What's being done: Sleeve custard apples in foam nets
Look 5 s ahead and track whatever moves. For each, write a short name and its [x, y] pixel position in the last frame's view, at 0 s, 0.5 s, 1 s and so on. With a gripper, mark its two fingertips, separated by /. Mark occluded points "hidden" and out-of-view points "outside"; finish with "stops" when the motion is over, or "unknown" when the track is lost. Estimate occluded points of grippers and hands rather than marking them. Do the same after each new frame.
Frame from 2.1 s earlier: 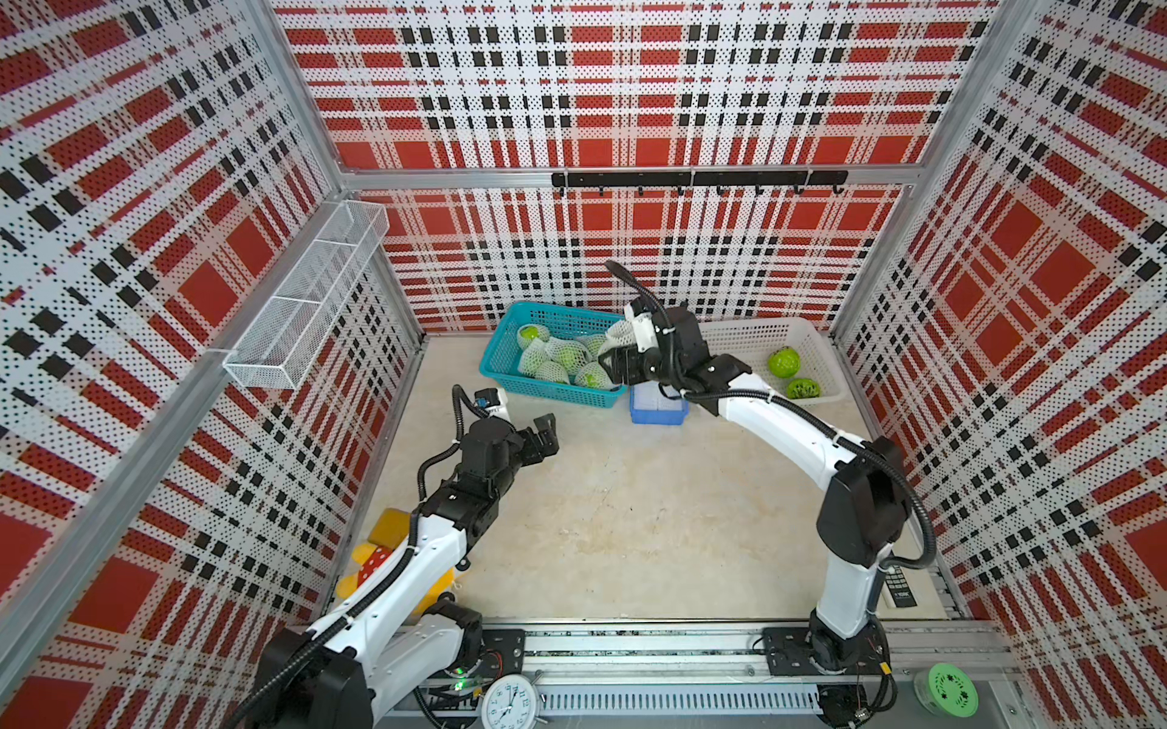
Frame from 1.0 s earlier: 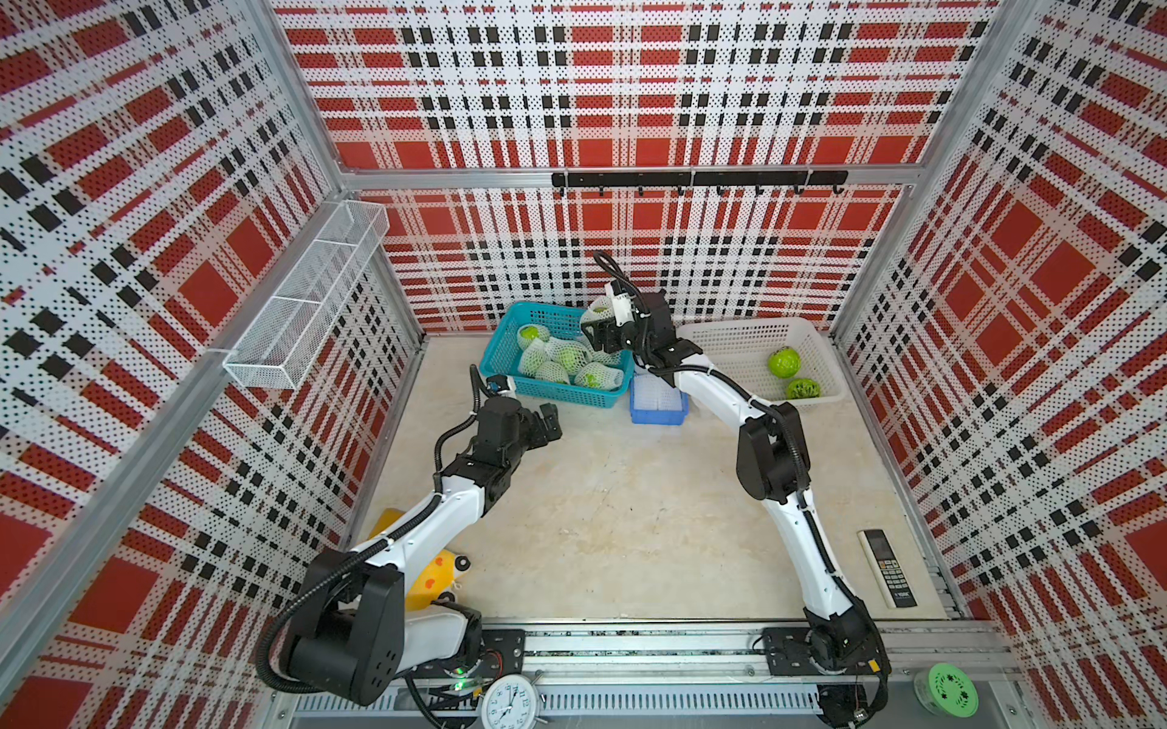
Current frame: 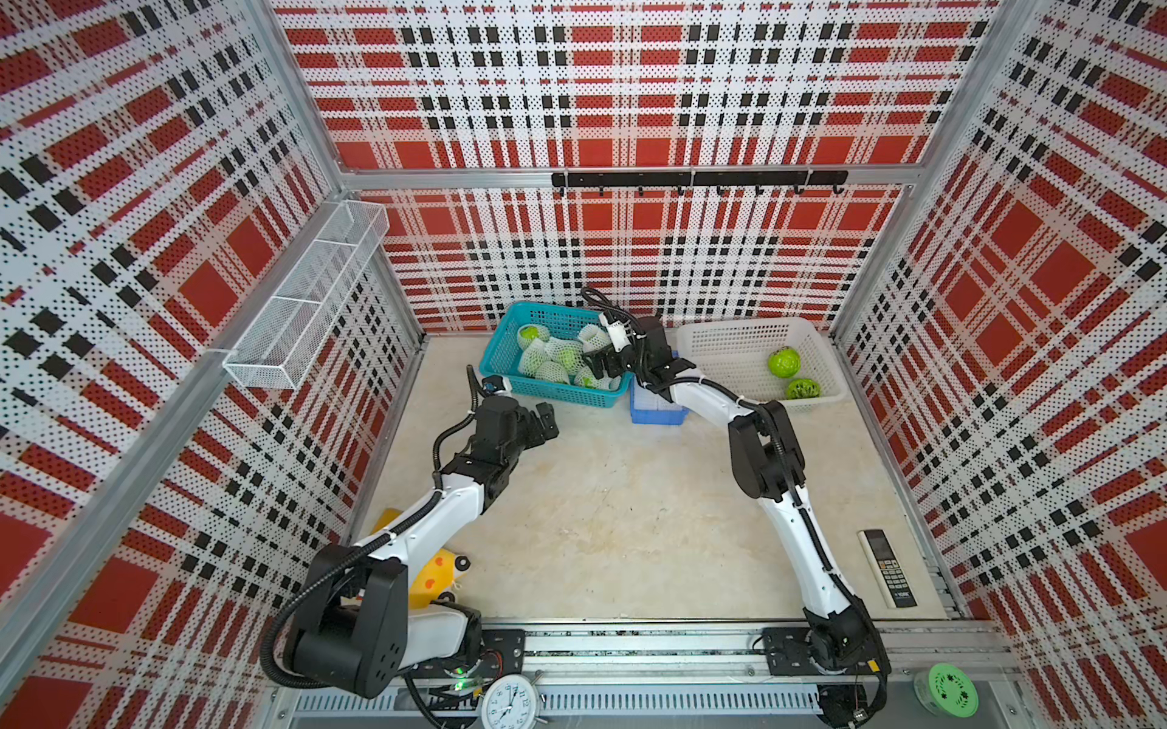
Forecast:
robot's left gripper: [509, 422]/[550, 408] [501, 415]/[542, 400] [502, 408]/[548, 402] [558, 393]/[601, 404] [617, 399]/[655, 415] [628, 402]/[665, 415] [630, 402]/[667, 416] [627, 406]/[664, 420] [623, 406]/[660, 419] stops
robot's right gripper: [582, 354]/[612, 338] [590, 344]/[622, 323] [623, 308]/[664, 289] [733, 320]/[773, 328] [761, 345]/[800, 357] [766, 340]/[805, 350] [761, 351]/[802, 354] [765, 340]/[807, 340] [768, 355]/[808, 351] [750, 363]/[787, 348] [759, 368]/[796, 353]

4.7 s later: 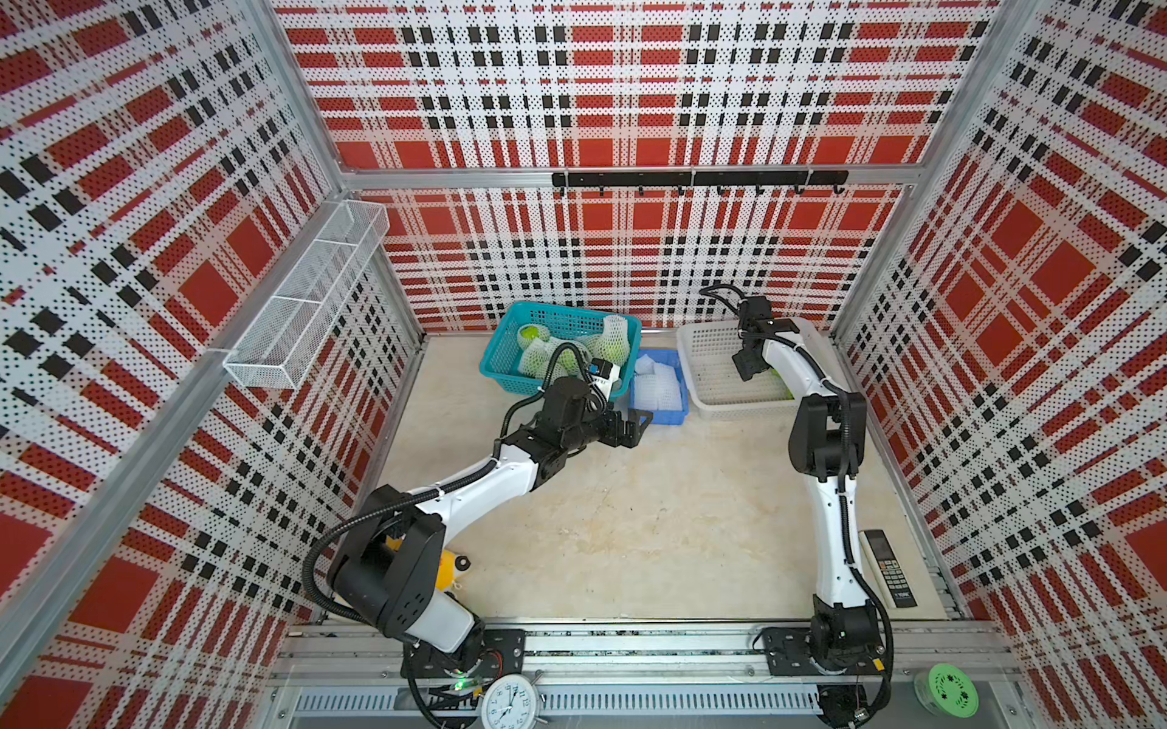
green custard apple: hidden hidden hidden hidden [777, 362] hidden hidden hidden hidden hidden [643, 527]
robot's left gripper: [615, 405]/[651, 417] [618, 406]/[655, 418] [617, 406]/[654, 417] [617, 406]/[654, 417] [614, 407]/[651, 418] [603, 388]/[643, 402] [549, 390]/[595, 407] [531, 448]/[575, 460] [513, 471]/[559, 476] [503, 471]/[552, 474] [508, 455]/[556, 457]
robot's right gripper: [754, 368]/[790, 352] [760, 368]/[798, 354] [764, 376]/[798, 365] [760, 370]/[795, 361] [759, 360]/[789, 357] [753, 343]/[785, 340] [697, 397]/[732, 390] [646, 513]/[679, 498] [629, 533]/[660, 519] [626, 535]/[665, 516] [642, 433]/[680, 424]

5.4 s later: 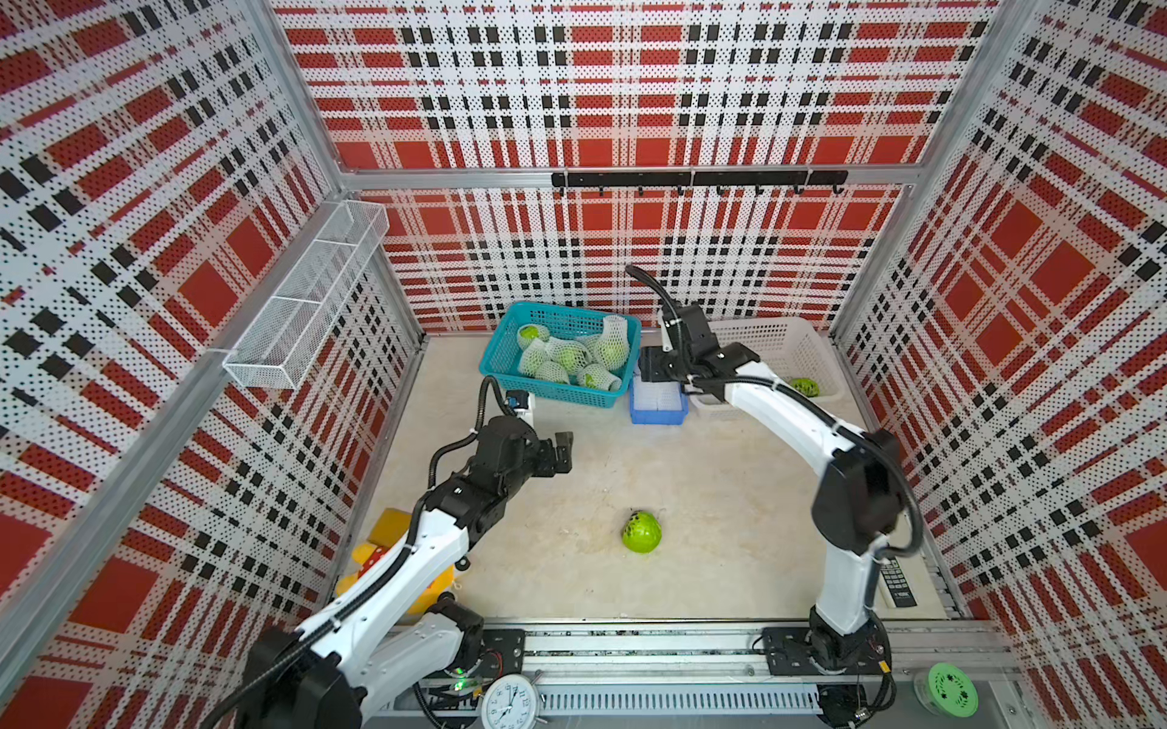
white foam net: [656, 388] [656, 388] [656, 388] [656, 388] [653, 400] [650, 412] [647, 425] [650, 445] [652, 466] stops
robot's left gripper: [524, 436]/[570, 436] [534, 426]/[579, 424] [534, 426]/[579, 424] [533, 426]/[577, 424] [536, 425]/[580, 423] [538, 421]/[583, 422] [581, 450]/[604, 459] [627, 484]/[638, 492] [641, 493]/[649, 498] stops
robot's right gripper: [641, 361]/[670, 360] [641, 370]/[661, 368] [639, 381]/[663, 379] [641, 385]/[654, 384] [651, 378]/[659, 377] [655, 381]/[660, 380] [650, 410]/[654, 409] [653, 456]/[657, 454] [656, 458]/[660, 455] [654, 462]/[657, 459] [653, 466]/[667, 457]

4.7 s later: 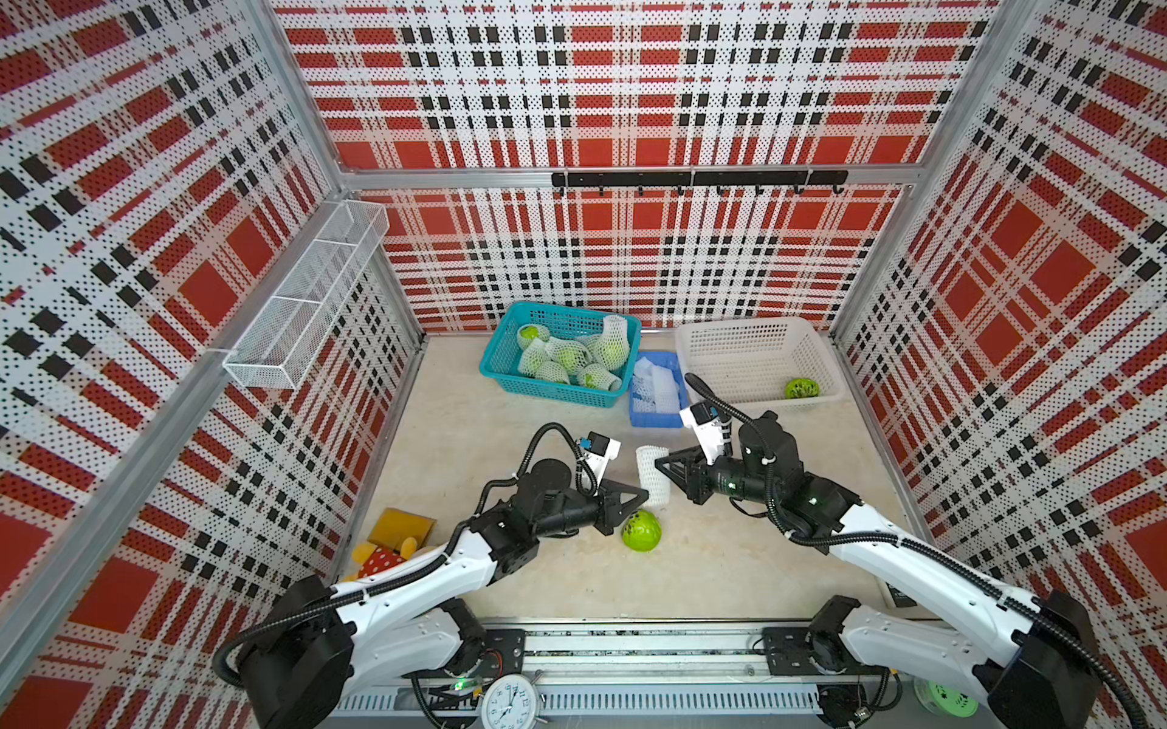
robot's left gripper: [646, 495]/[647, 496] [637, 494]/[638, 494] [626, 500]/[627, 502] [632, 513]/[633, 515] [635, 509]/[635, 510] [630, 501]/[631, 503] stops
robot's right gripper: [655, 464]/[659, 460] [663, 465]/[681, 453] [673, 495]/[683, 478] [660, 507]/[665, 484] [646, 503]/[650, 486] [648, 505]/[651, 488] [646, 502]/[653, 478] [639, 496]/[642, 483] [645, 484]/[651, 462] [641, 488]/[646, 465] [639, 489]/[643, 472]

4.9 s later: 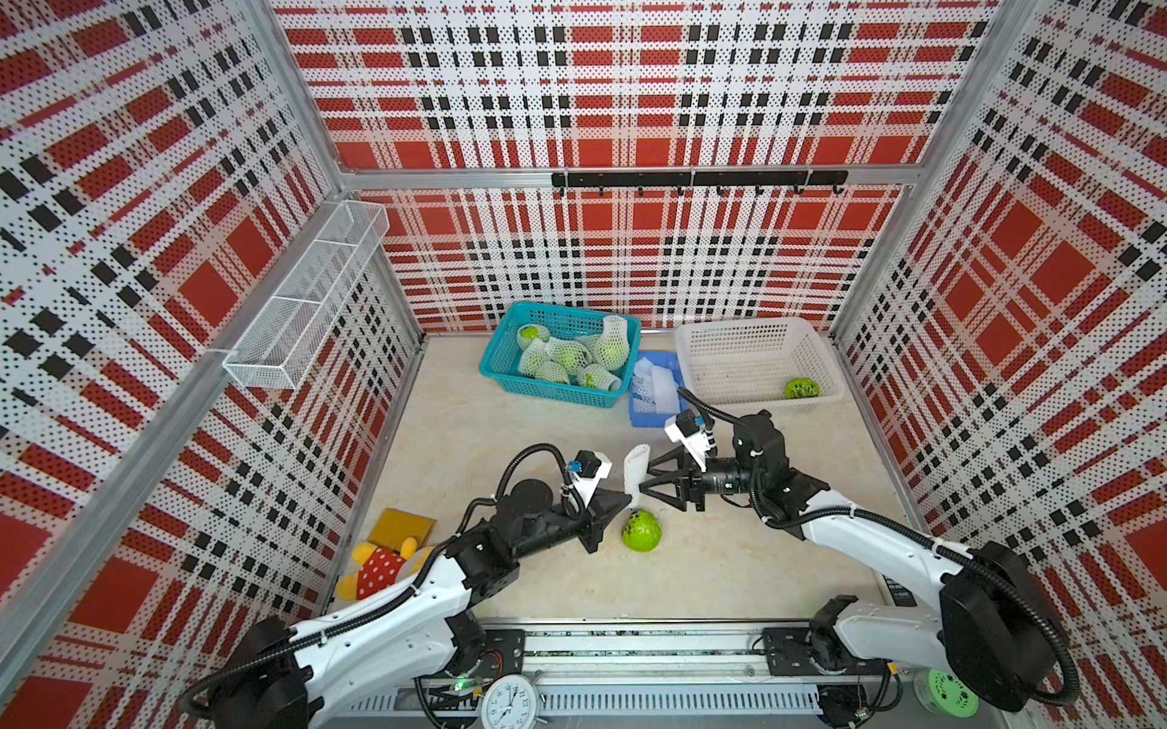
green custard apple: [640, 530] [640, 530] [640, 530] [640, 530] [640, 530] [641, 534] [642, 541] [643, 549] [640, 557] stops
white foam net: [636, 474] [638, 477] [640, 479] [643, 492] [645, 497] [645, 503] [644, 512] [643, 522] [640, 531] [639, 537] [641, 543]
robot's left gripper: [629, 497]/[630, 498] [629, 496]/[630, 497] [629, 495]/[630, 496] [631, 510]/[632, 511] [628, 514]/[629, 515] [626, 512]/[627, 514] [627, 520]/[628, 521] [627, 530]/[628, 532] [616, 527]/[622, 534] [595, 517]/[619, 540] [596, 529]/[621, 559]
robot's right gripper: [640, 488]/[643, 471] [640, 486]/[641, 478] [644, 487]/[644, 486] [652, 499]/[653, 498] [656, 502]/[657, 501] [654, 504]/[655, 502] [650, 517]/[650, 515] [650, 526]/[651, 525] [645, 540]/[646, 538] [646, 540]/[647, 539] [648, 549]/[648, 548]

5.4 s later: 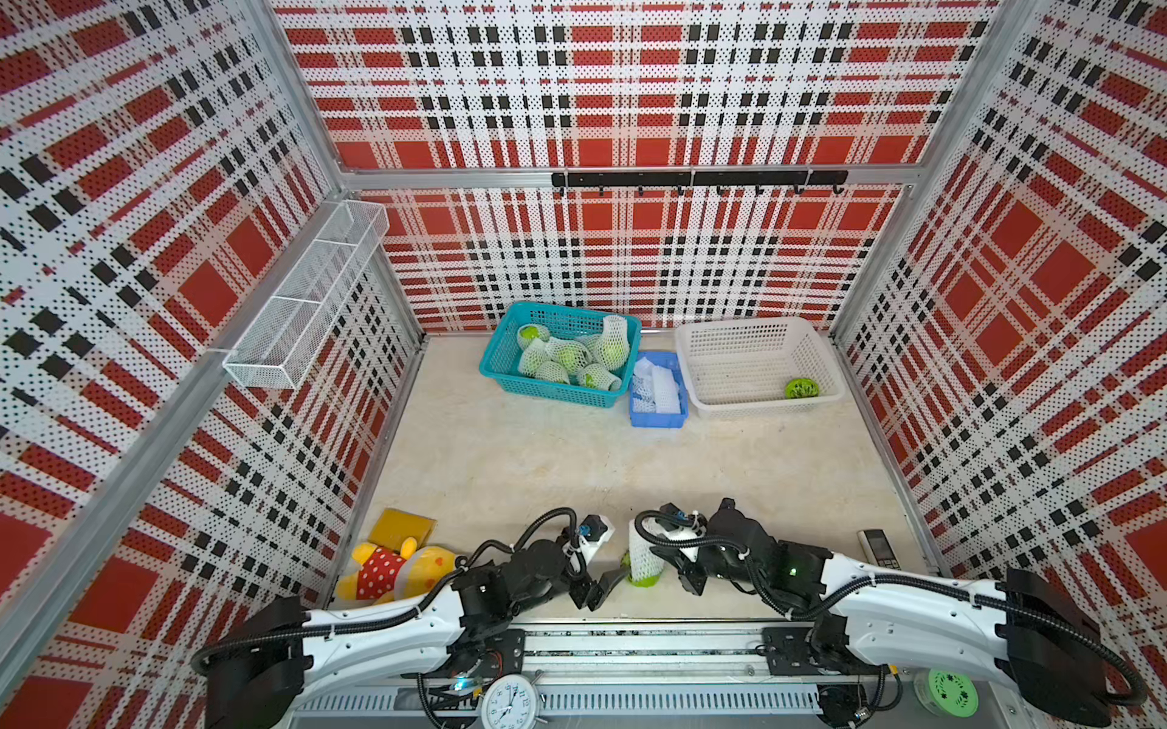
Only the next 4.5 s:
white foam net: [645, 549] [660, 512] [662, 487] [660, 473] stops
robot's left gripper: [603, 537]/[628, 571] [607, 531]/[637, 574] [603, 504]/[638, 545] [607, 479]/[638, 515] [619, 490]/[643, 519] [629, 489]/[646, 509] [627, 479]/[641, 493] [628, 473]/[631, 475] [619, 471]/[621, 472] [613, 473]/[636, 492]
robot's right gripper: [651, 550]/[652, 548] [667, 518]/[668, 517] [669, 491]/[671, 490] [671, 472]/[672, 471] [662, 477]/[663, 477] stops

